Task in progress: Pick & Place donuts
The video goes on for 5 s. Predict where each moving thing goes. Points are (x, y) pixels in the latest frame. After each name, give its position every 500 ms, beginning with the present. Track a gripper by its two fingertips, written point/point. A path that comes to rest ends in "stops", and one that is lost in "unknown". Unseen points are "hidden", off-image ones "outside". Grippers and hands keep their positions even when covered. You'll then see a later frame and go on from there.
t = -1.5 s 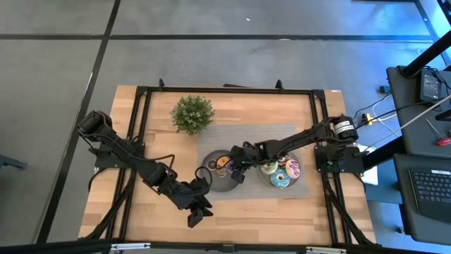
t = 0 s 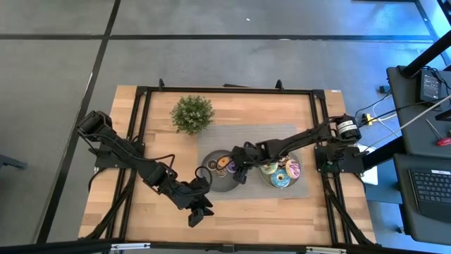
robot's left gripper: (212, 206)/(213, 213) (213, 205)/(214, 212) (202, 179)/(202, 188) (192, 158)/(190, 165) (177, 141)/(175, 148) (172, 133)/(171, 139) (178, 136)/(177, 141) (175, 126)/(177, 132) stops
robot's right gripper: (233, 169)/(235, 164) (233, 170)/(234, 165) (266, 169)/(266, 162) (277, 169)/(276, 163) (288, 154)/(286, 149) (294, 146)/(293, 141) (288, 148)/(287, 142) (286, 150)/(285, 145) stops

